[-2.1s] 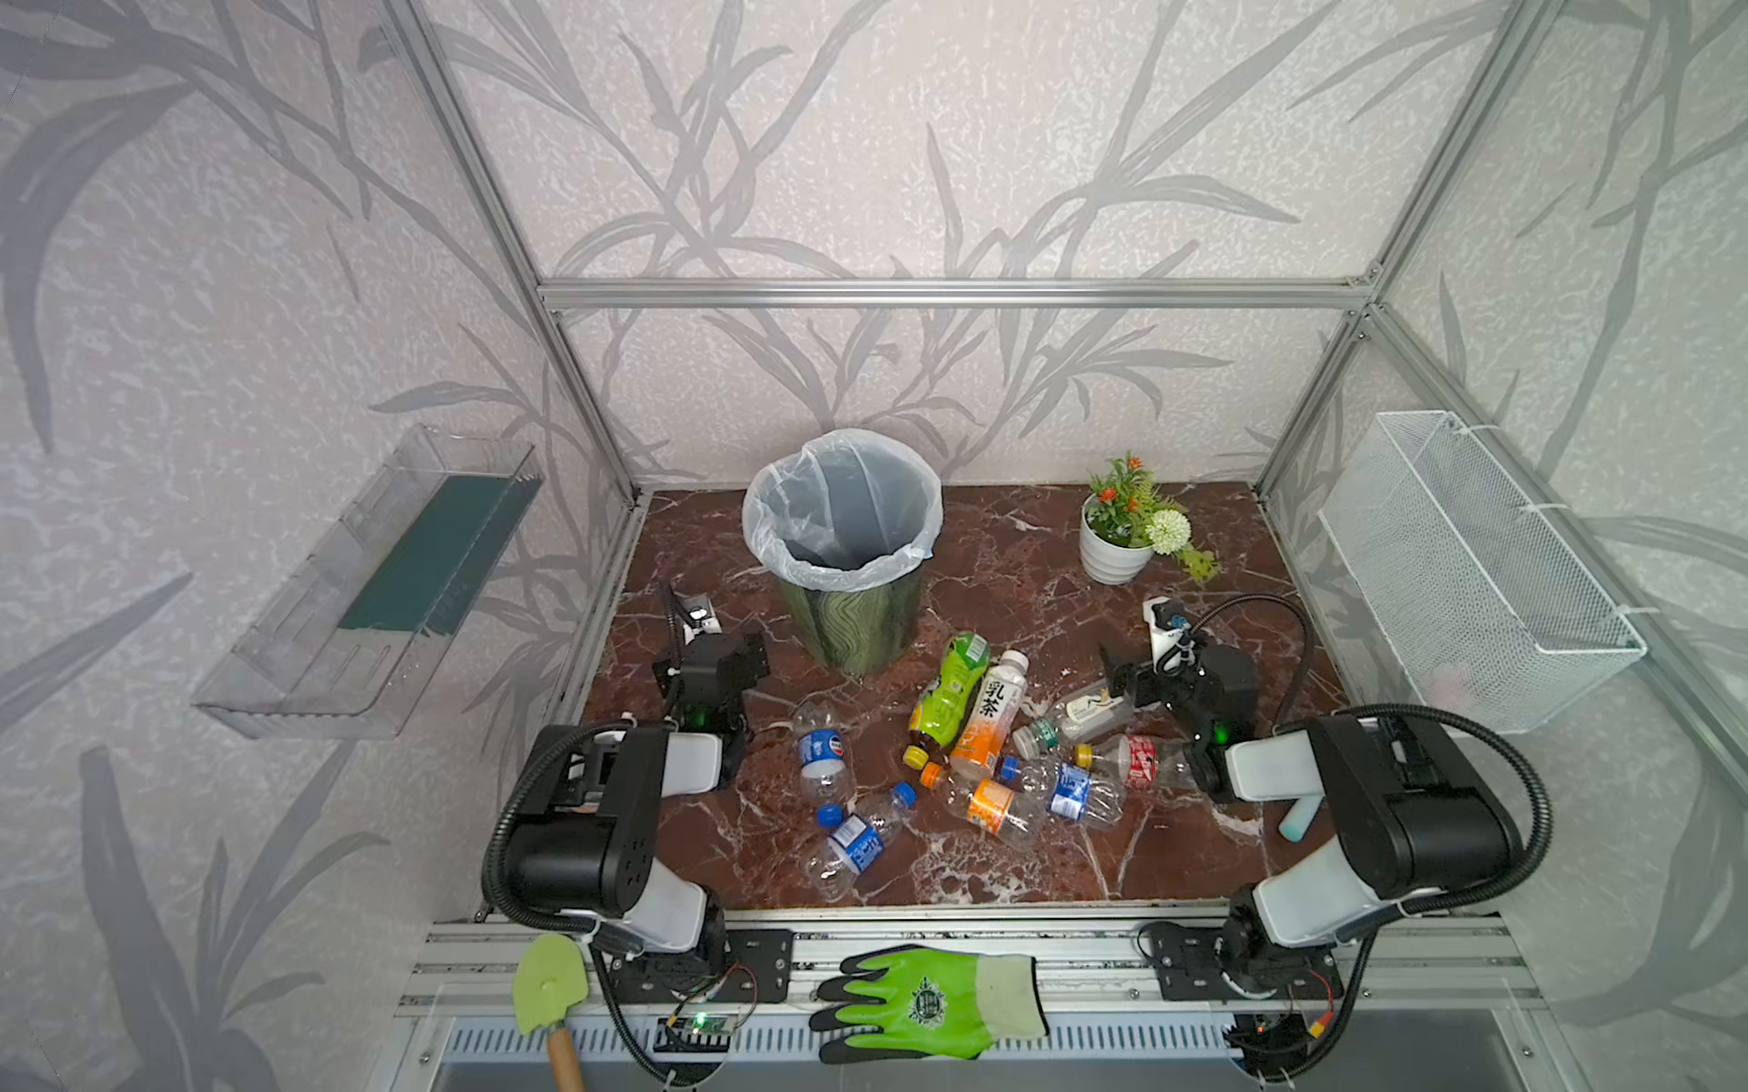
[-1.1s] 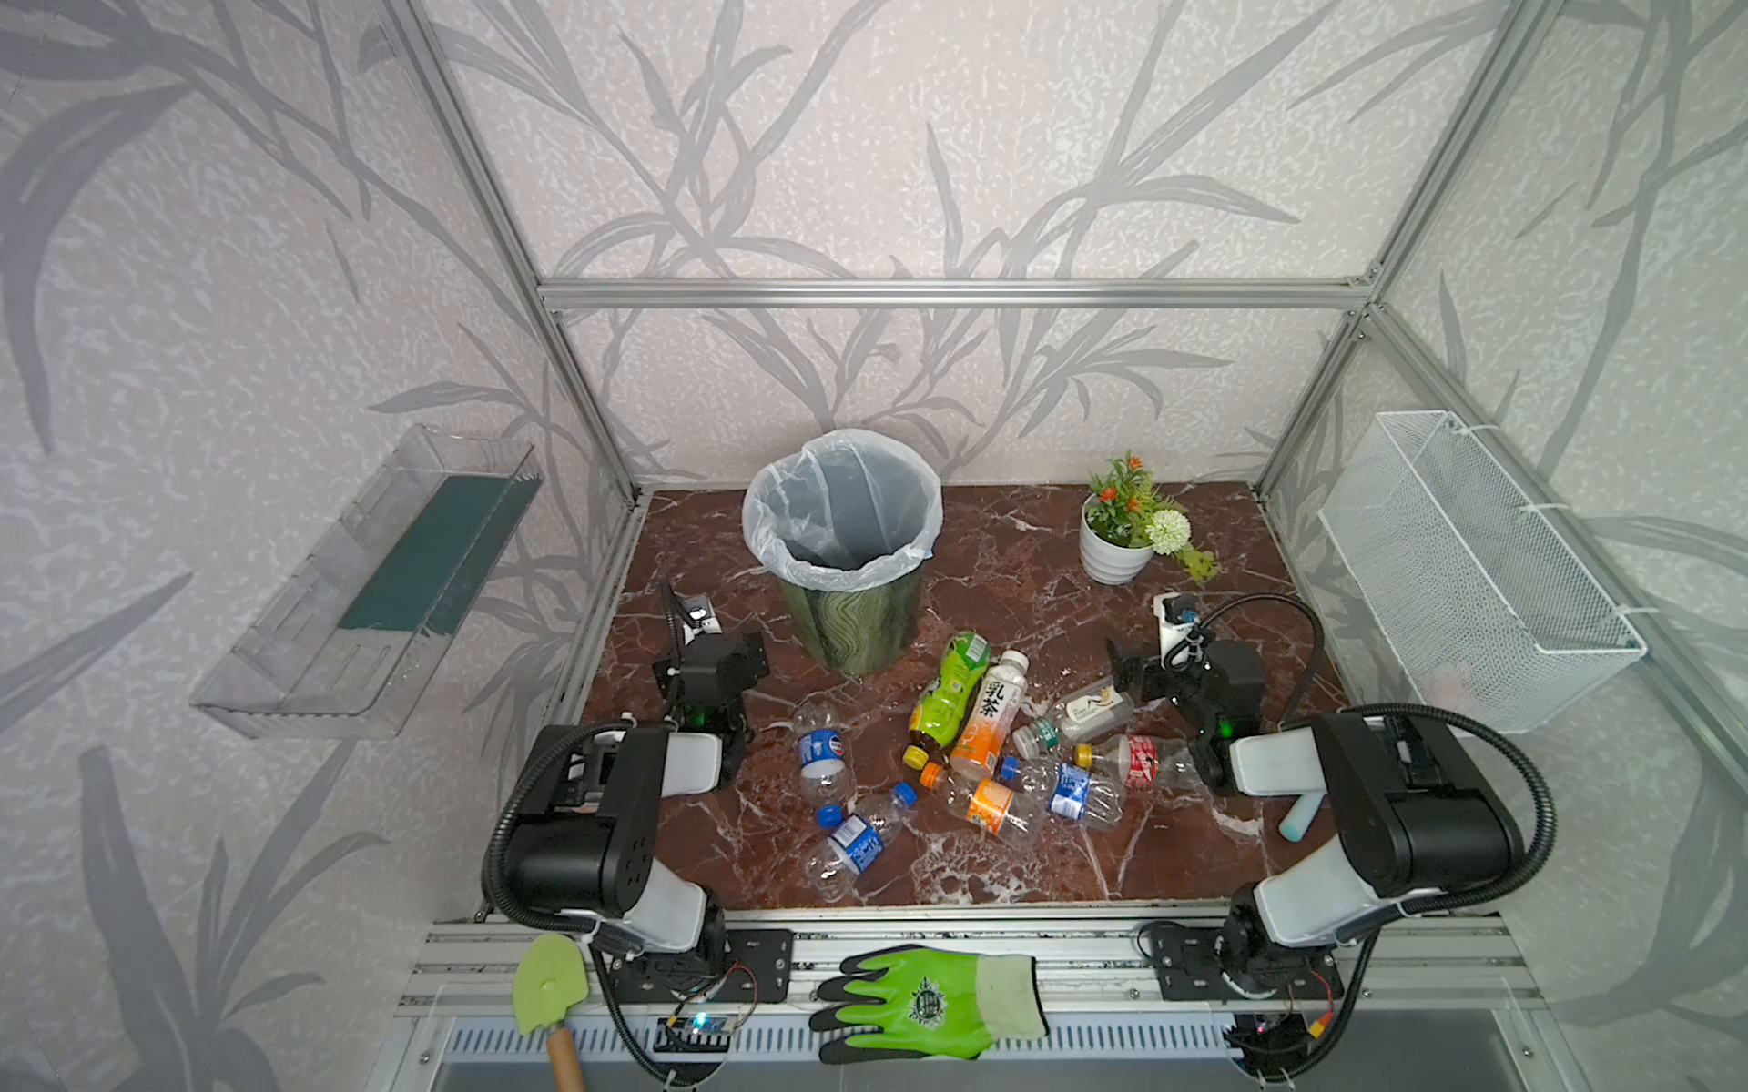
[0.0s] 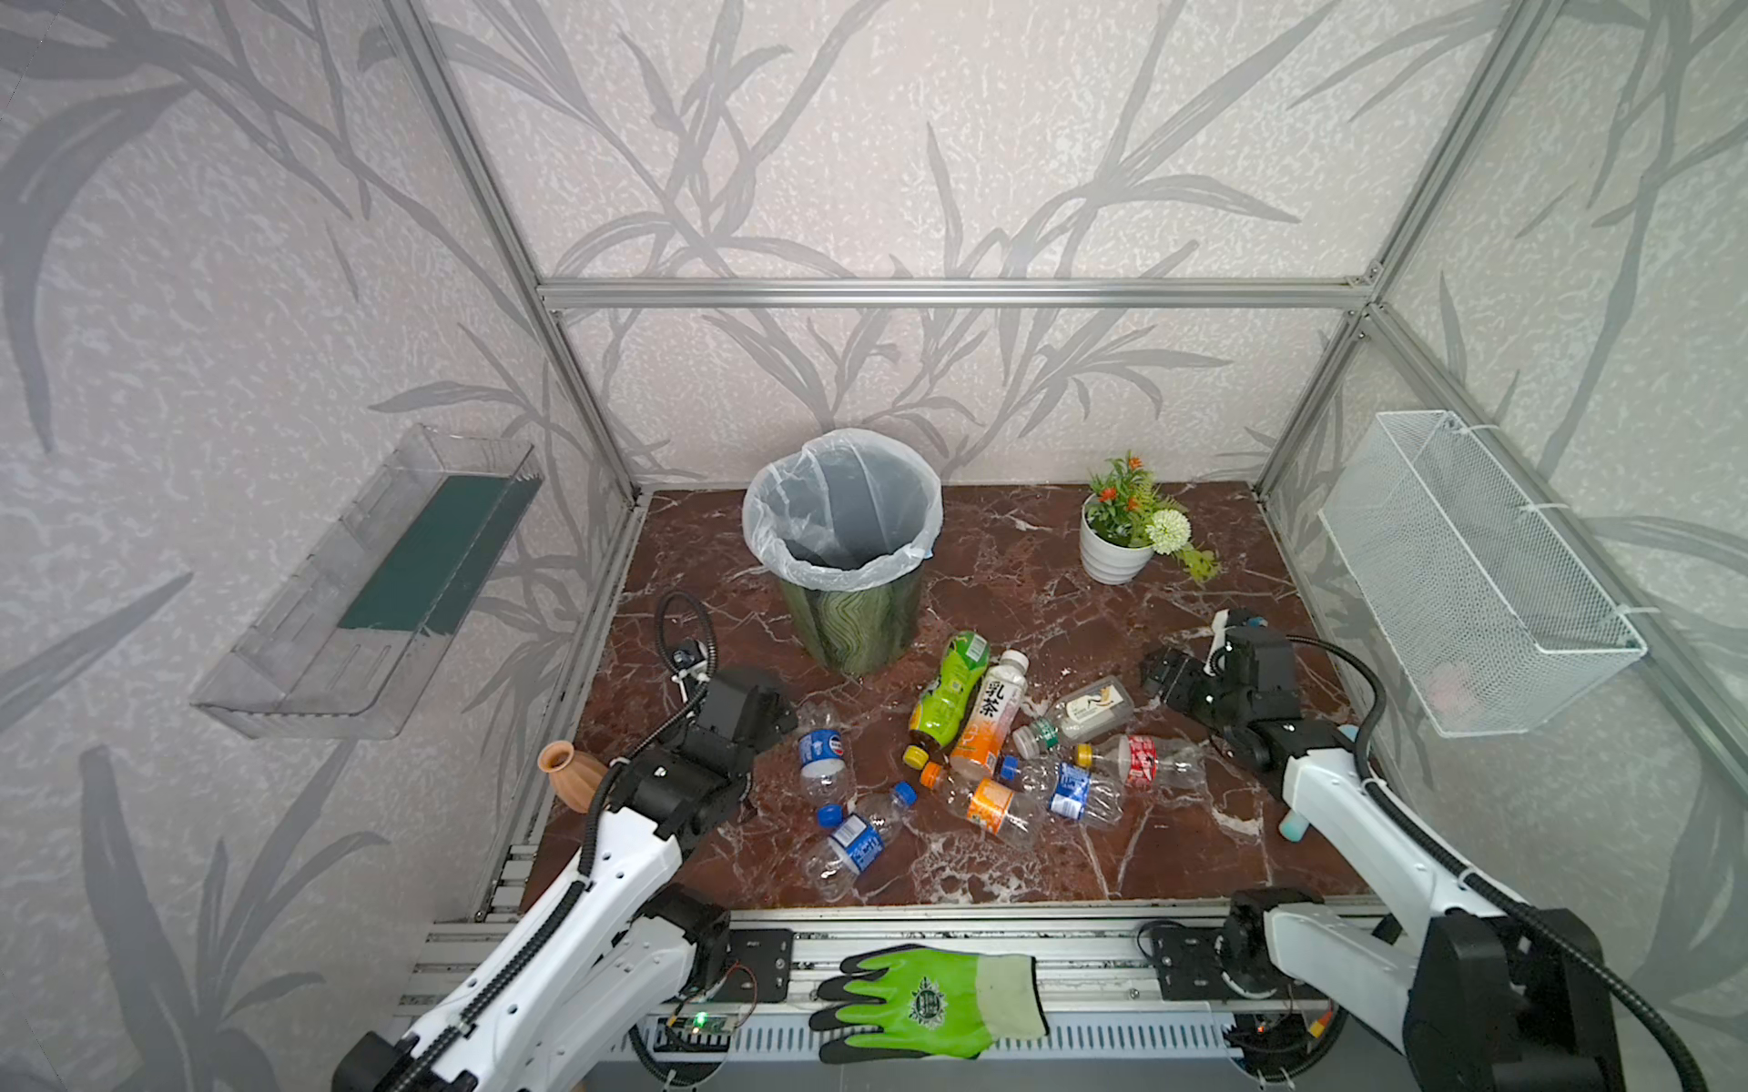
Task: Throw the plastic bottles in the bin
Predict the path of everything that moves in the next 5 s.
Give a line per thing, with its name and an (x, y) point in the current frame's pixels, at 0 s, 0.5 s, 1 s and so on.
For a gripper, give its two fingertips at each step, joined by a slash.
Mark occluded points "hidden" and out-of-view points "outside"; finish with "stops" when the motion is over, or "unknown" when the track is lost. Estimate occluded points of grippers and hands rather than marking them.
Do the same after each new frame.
small blue-label water bottle: (819, 751) (825, 752) (831, 755) (828, 760) (783, 724) (723, 565) (795, 437) hidden hidden hidden hidden
left gripper: (737, 696)/(792, 710) (779, 727)/(834, 734) (806, 749)/(860, 749) (804, 751)/(855, 754) (759, 712)/(812, 713) (693, 558)/(755, 548) (755, 427)/(828, 418) (724, 460)/(820, 451) (689, 558)/(772, 553) (664, 599)/(740, 593) (653, 606)/(726, 598)
right gripper: (1144, 669)/(1185, 650) (1144, 669)/(1185, 650) (1144, 668)/(1185, 650) (1144, 665)/(1186, 648) (1145, 659)/(1190, 643) (1149, 654)/(1200, 637) (1156, 650)/(1211, 635) (1155, 654)/(1208, 639) (1070, 667)/(1116, 647) (998, 690)/(1043, 668) (969, 715)/(1015, 694)

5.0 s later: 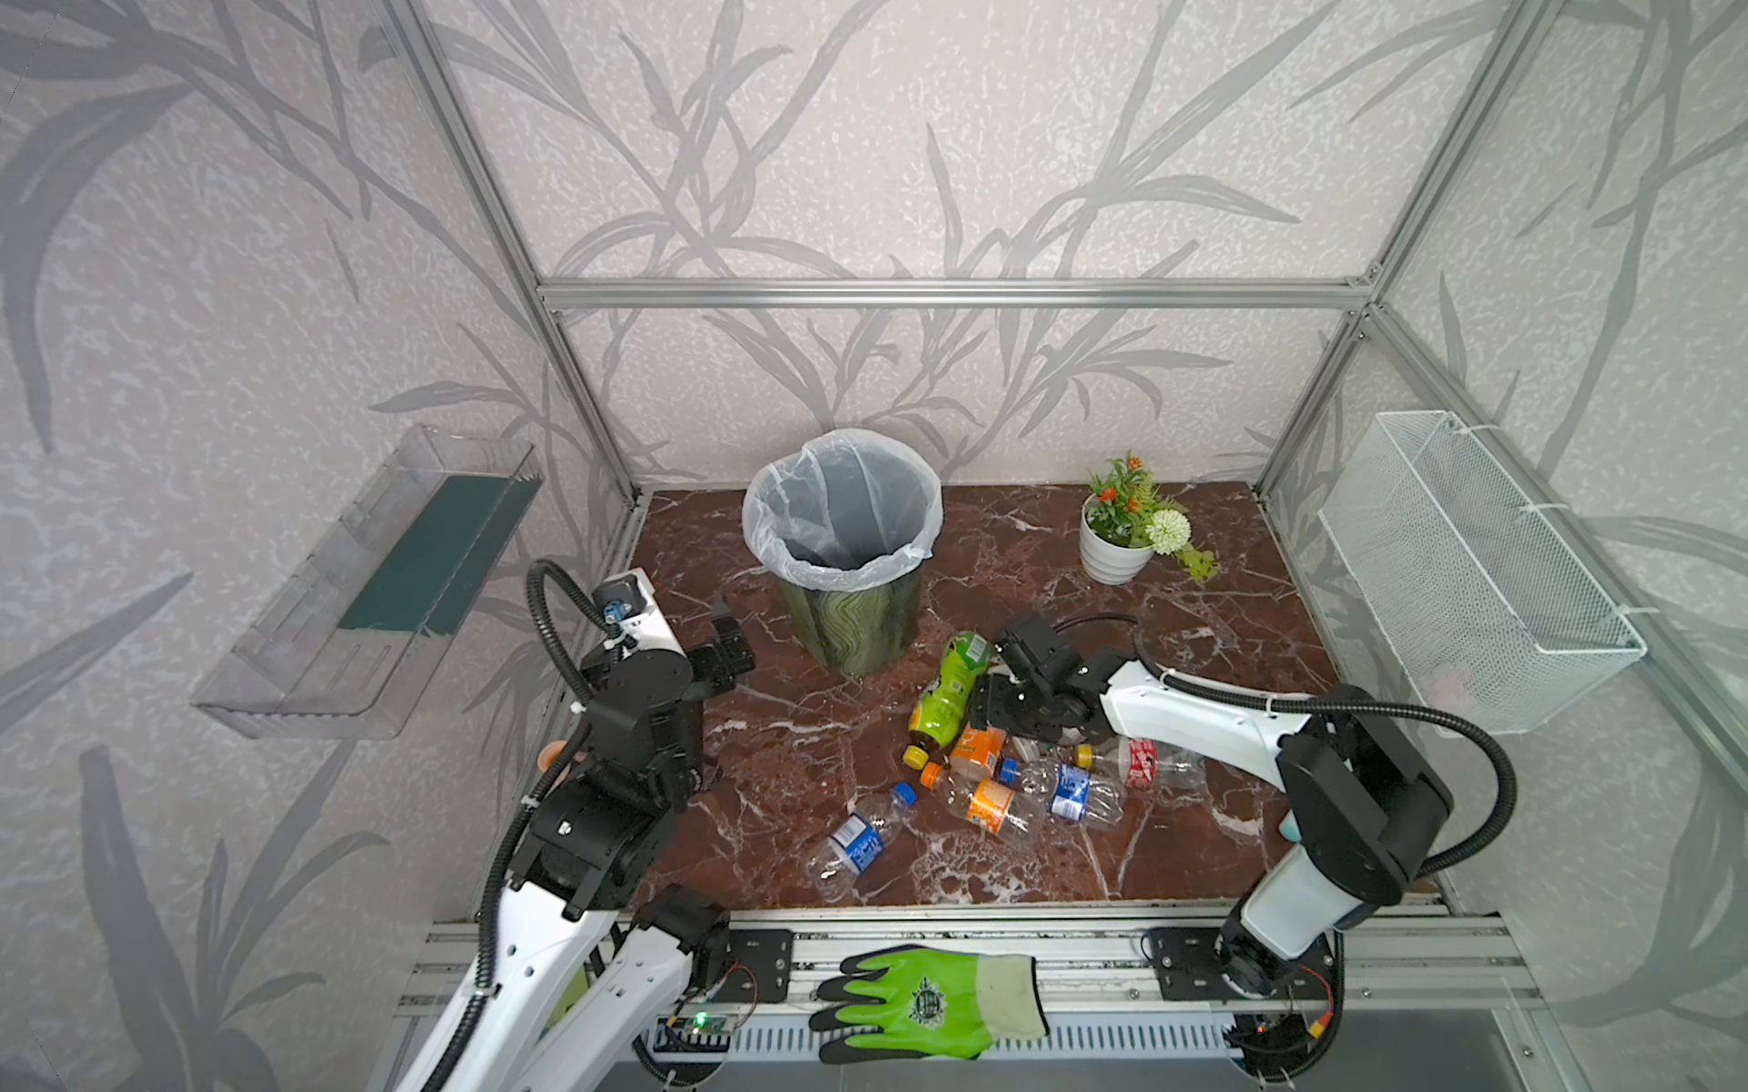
white and orange bottle: (989, 715) (980, 714) (985, 672) (1044, 539) (986, 491) (830, 551) hidden hidden hidden hidden hidden
left gripper: (653, 606)/(726, 598) (650, 606)/(721, 601) (656, 625)/(725, 618) (675, 672)/(744, 671) (688, 701)/(757, 707) (688, 698)/(757, 701) (713, 673)/(780, 668) (836, 681)/(895, 694) (908, 685)/(967, 703) (922, 687)/(979, 704) (922, 684)/(972, 699)
right gripper: (970, 715)/(1016, 693) (958, 708)/(1007, 698) (963, 673)/(1011, 659) (1015, 550)/(1072, 544) (972, 474)/(1031, 467) (895, 483)/(950, 458) (1083, 487)/(1158, 462) (1116, 627)/(1172, 614) (1141, 660)/(1189, 647) (1153, 666)/(1198, 651) (1155, 670)/(1199, 654)

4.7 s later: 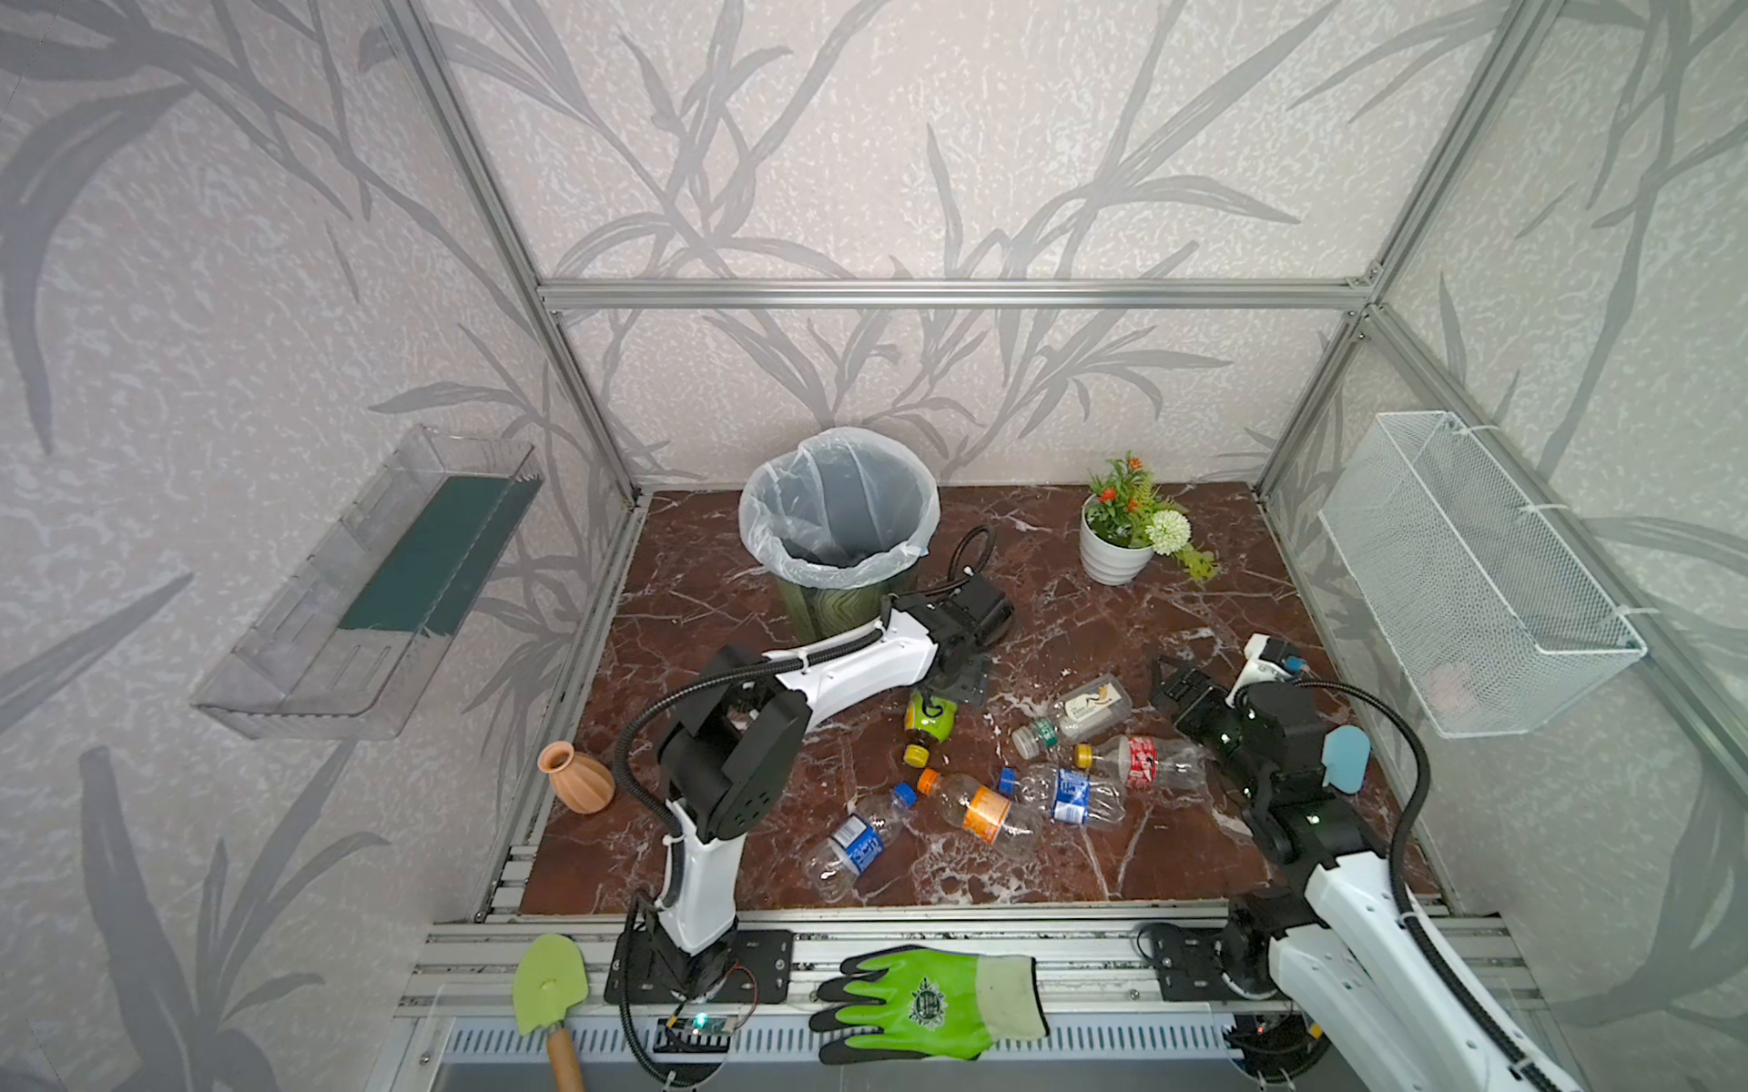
green bottle with yellow cap: (937, 693) (942, 693) (944, 629) (873, 540) (795, 437) (835, 526) (850, 560) stops
clear bottle with green neck label: (1076, 718) (1076, 718) (1076, 718) (1076, 718) (1076, 718) (1076, 718) (1076, 718) (1076, 718) (1074, 718) (1052, 704) (1021, 679)
left gripper: (920, 685)/(975, 702) (923, 683)/(970, 697) (922, 615)/(973, 624) (847, 533)/(911, 529) (768, 443)/(832, 431) (668, 431)/(775, 438) (677, 514)/(776, 515) (685, 590)/(765, 584) (675, 613)/(752, 608) (673, 622)/(750, 615) (673, 630)/(748, 623)
right gripper: (1155, 669)/(1199, 652) (1155, 671)/(1199, 655) (1152, 670)/(1197, 654) (1148, 667)/(1195, 651) (1142, 656)/(1191, 643) (1144, 653)/(1193, 640) (1117, 662)/(1164, 644) (1078, 683)/(1121, 658) (1056, 693)/(1095, 676) (1032, 681)/(1073, 676) (1002, 657)/(1045, 657)

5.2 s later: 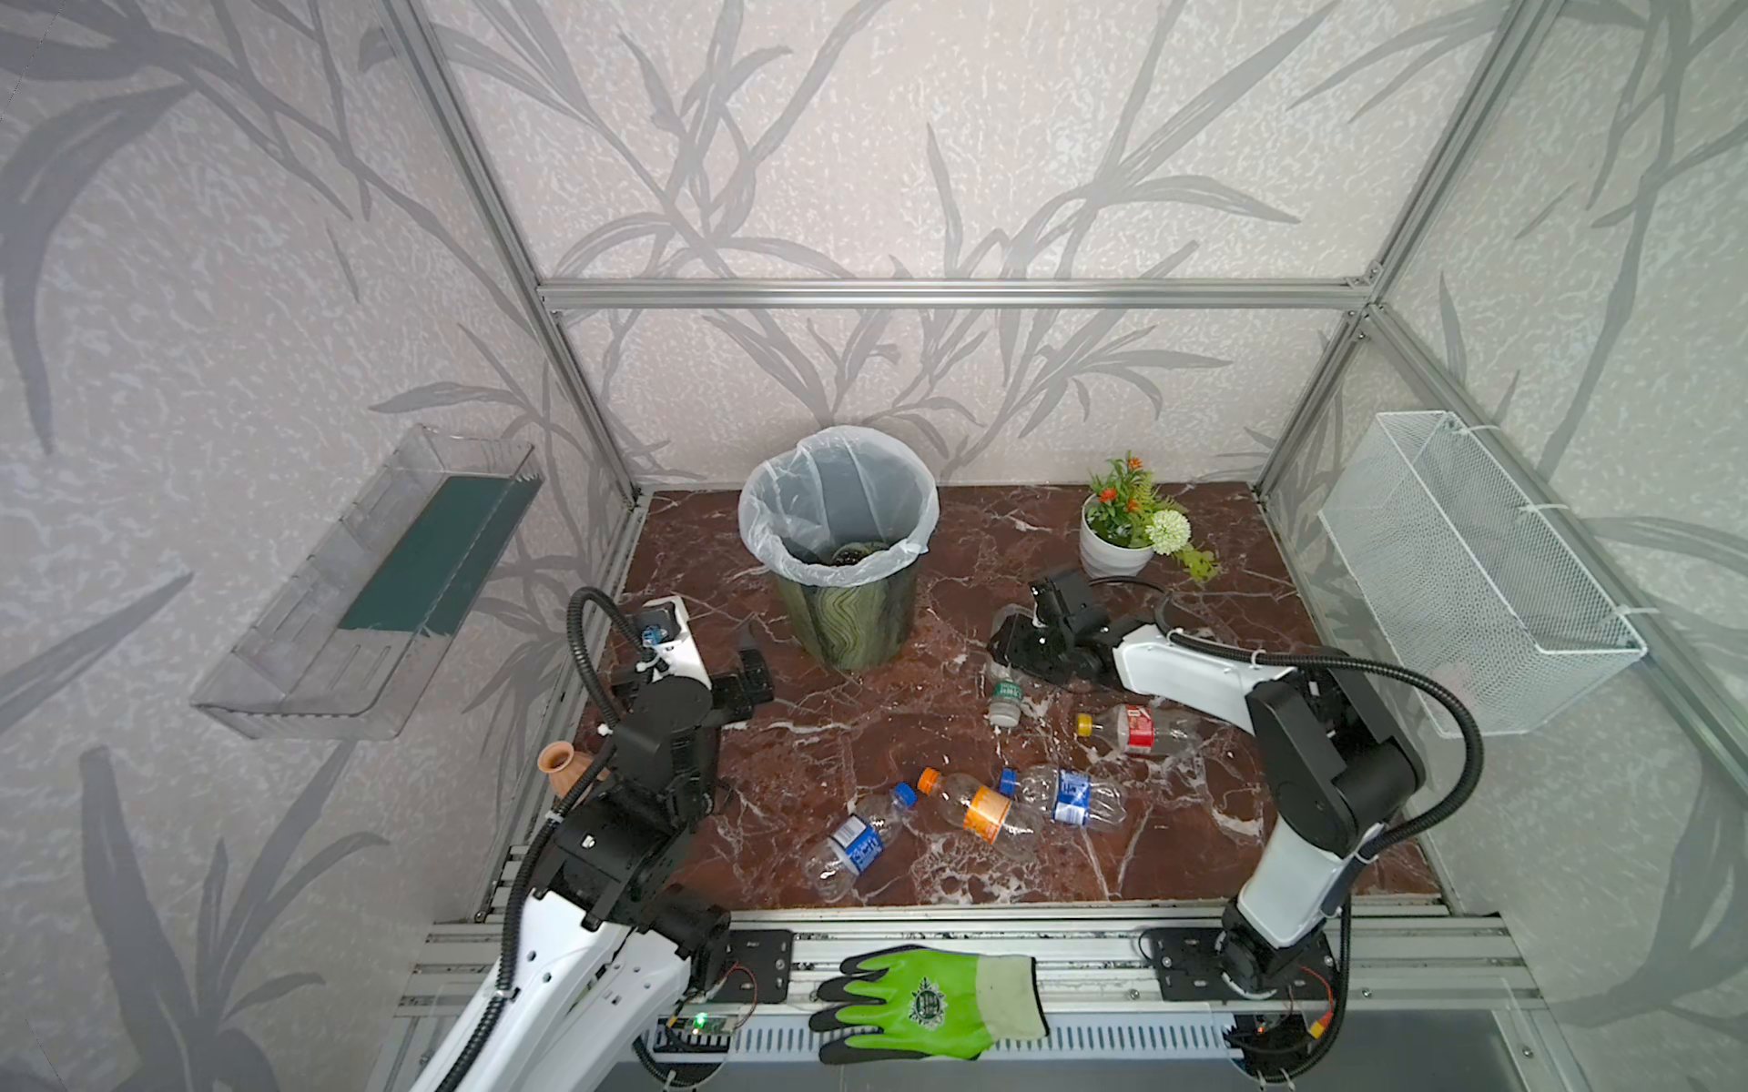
clear bottle with green neck label: (1011, 669) (1049, 511) (929, 407) (828, 483) hidden hidden hidden hidden hidden hidden hidden
left gripper: (675, 633)/(748, 628) (669, 669)/(735, 655) (680, 680)/(746, 669) (688, 671)/(755, 661) (706, 656)/(777, 649) (803, 680)/(866, 680) (917, 752)/(957, 780) (970, 791)/(971, 846) (991, 797)/(972, 857) (994, 805)/(978, 849) (997, 800)/(980, 844)
right gripper: (991, 647)/(1035, 647) (1030, 480)/(1087, 489) (901, 377)/(964, 390) (894, 503)/(951, 480) (1059, 580)/(1117, 569) (1150, 663)/(1196, 652) (1154, 670)/(1199, 657) (1155, 676)/(1199, 662) stops

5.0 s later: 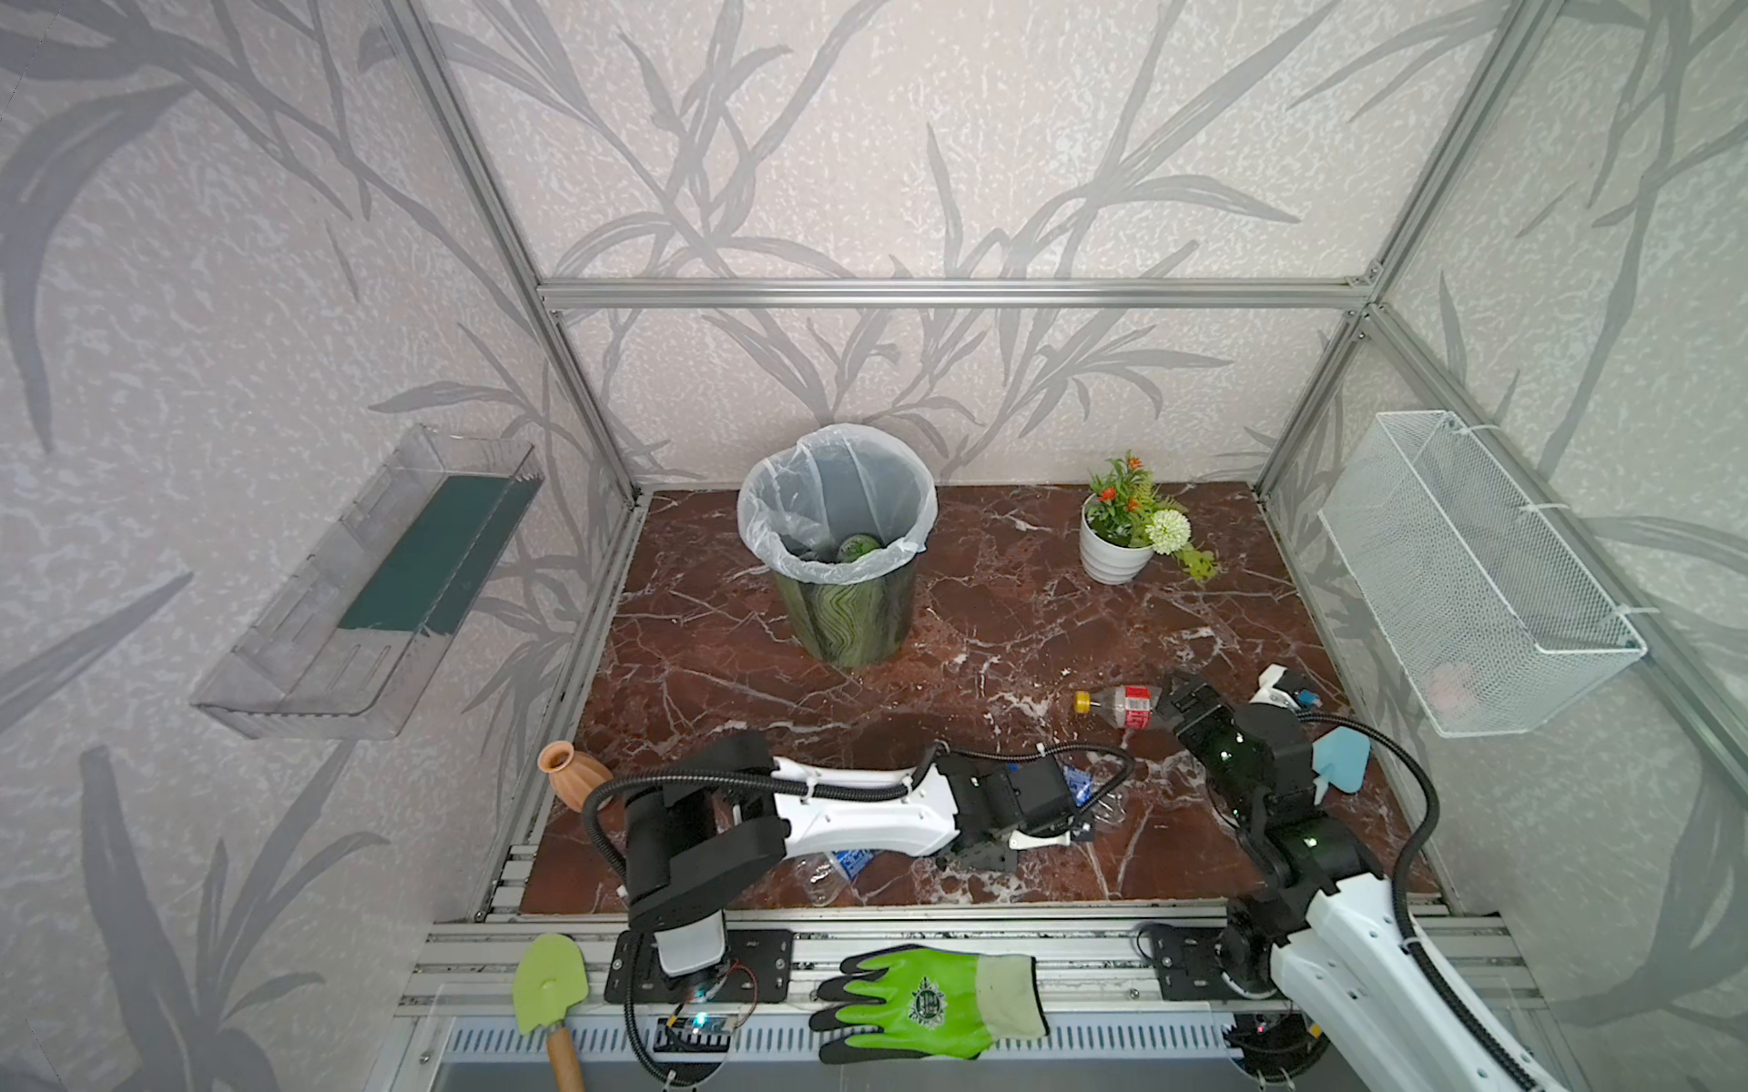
clear bottle with orange label and cap: hidden (975, 700) (851, 521) stops
red-label bottle with yellow cap: (1139, 707) (1139, 707) (1139, 707) (1139, 707) (1139, 707) (1139, 707) (1139, 707) (1131, 680) (1123, 650) (1080, 532) (975, 374)
left gripper: (997, 800)/(980, 844) (960, 691)/(973, 738) (812, 518)/(876, 531) (805, 471)/(870, 468) (744, 464)/(831, 454) (748, 565)/(833, 562) (743, 628)/(817, 628) (729, 642)/(800, 642) (726, 644)/(795, 644) (718, 655)/(787, 651) (718, 661)/(787, 655)
right gripper: (1158, 685)/(1199, 672) (1153, 685)/(1196, 671) (1143, 682)/(1187, 668) (1151, 678)/(1195, 664) (1150, 690)/(1192, 676) (1139, 704)/(1180, 688) (1117, 693)/(1155, 674) (1101, 677)/(1144, 696) (1098, 644)/(1139, 663) (1054, 526)/(1107, 543) (945, 366)/(1008, 385)

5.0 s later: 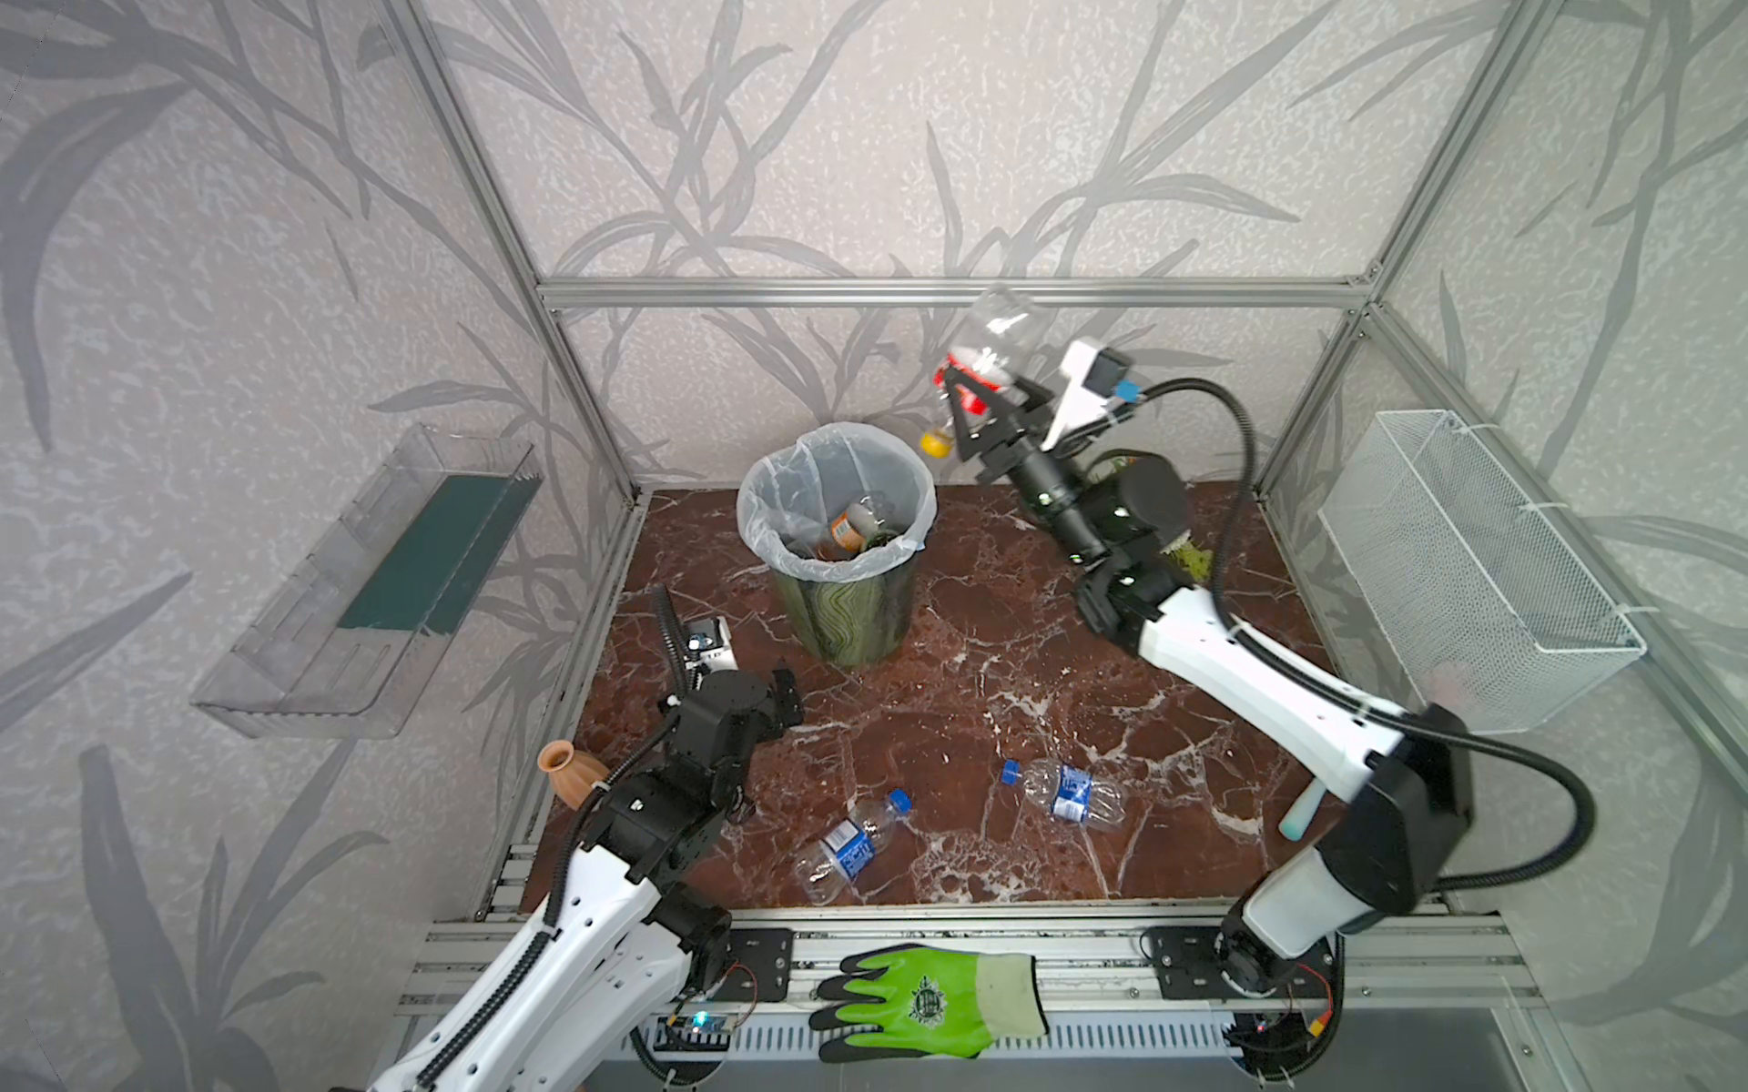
red-label bottle with yellow cap: (975, 374) (828, 535) hidden hidden hidden hidden hidden hidden hidden hidden hidden
clear bottle with blue label and cap: (849, 846) (849, 846) (849, 846) (849, 846) (853, 846) (861, 844) (877, 844) (896, 784) (863, 549) (833, 448) (797, 508)
left gripper: (718, 661)/(787, 655) (725, 664)/(793, 660) (765, 695)/(828, 698) (819, 769)/(873, 792) (845, 816)/(894, 842) (846, 830)/(898, 859) (860, 833)/(904, 857) (879, 770)/(926, 794) (830, 562)/(899, 565) (808, 440)/(866, 434) (751, 459)/(839, 453)
right gripper: (945, 366)/(1008, 385) (886, 464)/(948, 448) (1027, 498)/(1093, 488) (1107, 627)/(1161, 618) (1124, 659)/(1175, 648) (1127, 663)/(1177, 649) (1133, 666)/(1180, 652) (1133, 666)/(1180, 652) (1131, 663)/(1180, 650) (1142, 661)/(1191, 647) (1150, 669)/(1196, 658)

